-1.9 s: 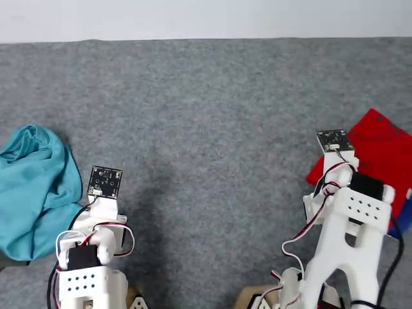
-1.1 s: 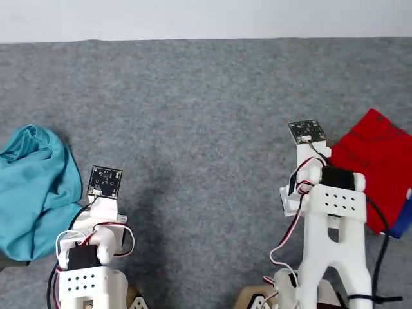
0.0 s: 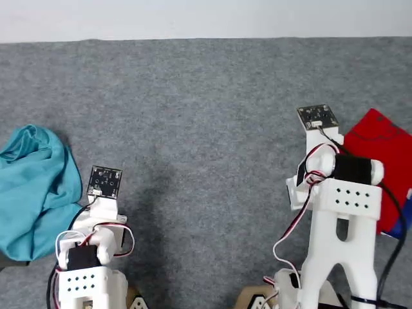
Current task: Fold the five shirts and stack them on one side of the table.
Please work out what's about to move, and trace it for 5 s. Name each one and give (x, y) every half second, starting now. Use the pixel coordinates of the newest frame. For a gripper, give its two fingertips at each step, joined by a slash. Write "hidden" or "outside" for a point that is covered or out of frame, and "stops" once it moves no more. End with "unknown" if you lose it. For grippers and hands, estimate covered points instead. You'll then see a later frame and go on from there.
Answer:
teal T-shirt: (35, 194) (35, 194) (35, 194) (35, 194) (35, 194) (35, 194) (35, 194) (35, 194) (37, 192) (76, 165) (169, 150)
left gripper: (106, 217)/(111, 218) (106, 217)/(111, 218) (106, 217)/(111, 218) (104, 215)/(110, 215) (95, 202)/(102, 203) (84, 192)/(95, 193) (62, 187)/(87, 190) (41, 183)/(79, 187) (52, 174)/(60, 176) (89, 118)/(96, 120) (139, 129)/(145, 131)
right gripper: (306, 186)/(321, 183) (303, 198)/(321, 196) (297, 205)/(315, 203) (293, 199)/(309, 198) (292, 199)/(308, 198) (292, 199)/(308, 198) (296, 201)/(311, 200) (300, 202)/(314, 201) stops

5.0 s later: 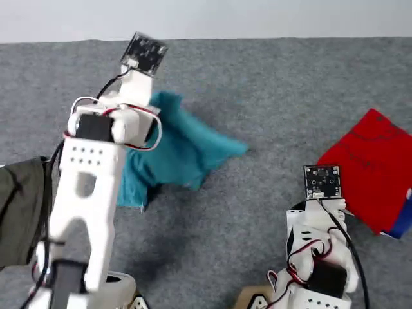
teal T-shirt: (169, 150) (156, 157) (151, 159) (151, 156) (153, 147) (156, 136) (160, 126) (169, 113) (185, 98) (126, 106) (102, 134)
left gripper: (139, 129)/(145, 131) (100, 130)/(127, 134) (129, 132)/(158, 140) (174, 123)/(189, 131) (174, 102)/(179, 105) (175, 89)/(181, 91) (177, 75)/(182, 78) (177, 51)/(183, 54) (175, 11)/(183, 13) (55, 14)/(62, 16) (39, 82)/(47, 84)
right gripper: (301, 202)/(315, 201) (301, 202)/(315, 201) (301, 202)/(315, 201) (301, 202)/(315, 201) (301, 202)/(315, 200) (300, 201)/(314, 199) (300, 200)/(314, 198) (298, 198)/(312, 197) (294, 196)/(308, 195) stops

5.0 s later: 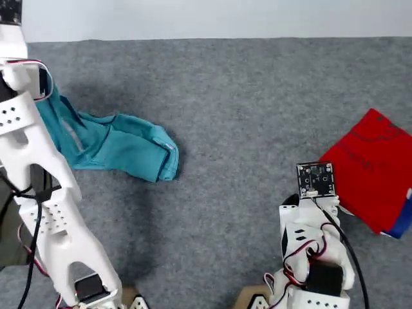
left gripper: (39, 82)/(47, 84) (57, 79)/(92, 82) (122, 147)/(145, 162) (136, 164)/(154, 181) (139, 166)/(156, 181) (144, 172)/(153, 180) (124, 156)/(130, 160) (82, 147)/(89, 149) (68, 148)/(74, 150) (69, 152)/(75, 154) (64, 135)/(71, 137)
right gripper: (293, 196)/(308, 194) (293, 196)/(308, 194) (293, 196)/(308, 194) (292, 197)/(307, 196) (292, 197)/(307, 196) (292, 197)/(307, 196) (282, 187)/(298, 185) (242, 175)/(260, 170) (196, 158)/(213, 153) (166, 159)/(181, 155) (177, 146)/(188, 142)

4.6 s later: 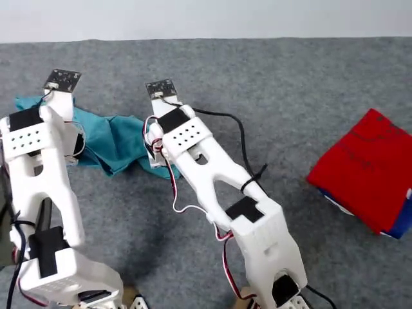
teal T-shirt: (100, 137) (107, 133) (114, 129) (132, 122) (162, 125) (176, 136) (181, 153) (185, 170) (186, 165) (185, 152) (184, 172)
left gripper: (70, 153)/(76, 154) (63, 130)/(70, 132) (57, 108)/(64, 110) (37, 89)/(43, 91) (11, 82)/(15, 82) (21, 81)/(25, 82) (57, 85)/(62, 86) (93, 88)/(99, 90) (107, 78)/(113, 81) (107, 73)/(113, 76) (104, 125)/(109, 128)
right gripper: (160, 160)/(175, 156) (181, 143)/(192, 139) (201, 125)/(208, 123) (246, 103)/(253, 101) (305, 92)/(314, 91) (318, 90)/(327, 88) (301, 93)/(308, 92) (283, 97)/(289, 95) (273, 85)/(278, 83) (269, 76)/(274, 74) (272, 123)/(277, 120)

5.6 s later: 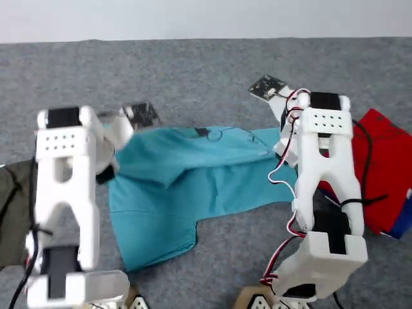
left gripper: (99, 178)/(102, 183) (101, 236)/(104, 241) (114, 243)/(115, 248) (107, 234)/(110, 243) (100, 225)/(106, 238) (101, 214)/(108, 226) (96, 208)/(104, 219) (96, 211)/(105, 222) stops
right gripper: (290, 156)/(294, 153) (290, 175)/(294, 172) (285, 195)/(289, 192) (289, 180)/(296, 174) (293, 165)/(304, 157) (273, 155)/(285, 147) (263, 150)/(276, 142) (263, 151)/(277, 145) (264, 148)/(274, 145) (264, 147)/(273, 144) (262, 153)/(274, 149)

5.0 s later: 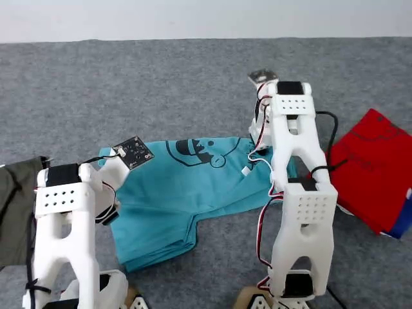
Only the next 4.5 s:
teal T-shirt: (185, 191) (186, 189) (190, 183) (191, 183) (191, 183) (192, 182) (192, 182) (193, 181) (194, 179) (195, 178)
right gripper: (262, 153)/(274, 149) (264, 149)/(271, 147) (266, 132)/(273, 130) (259, 133)/(272, 129) (259, 154)/(272, 151) (278, 162)/(290, 156) (277, 151)/(289, 147) (276, 144)/(288, 140) (278, 135)/(286, 132) (279, 127)/(285, 125)

